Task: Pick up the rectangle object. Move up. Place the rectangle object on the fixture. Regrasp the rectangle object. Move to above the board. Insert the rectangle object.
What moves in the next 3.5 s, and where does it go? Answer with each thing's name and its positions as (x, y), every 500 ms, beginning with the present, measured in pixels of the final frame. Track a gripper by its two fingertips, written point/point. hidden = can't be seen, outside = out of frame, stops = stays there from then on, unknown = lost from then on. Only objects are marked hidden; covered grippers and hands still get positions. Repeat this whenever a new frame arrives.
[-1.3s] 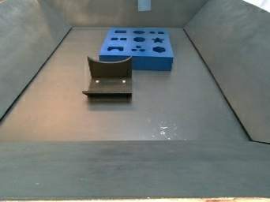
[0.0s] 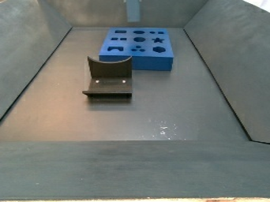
light blue rectangular block: (133, 7) (126, 11) (125, 13) (124, 17) (123, 17) (122, 19) (120, 21) (118, 23)
robot gripper: (125, 2)/(140, 1) (118, 9)/(132, 9) (117, 12)/(131, 11) (116, 15)/(131, 15) (116, 16)/(130, 15) (115, 18)/(129, 17) (113, 20)/(127, 20) (111, 22)/(125, 22)

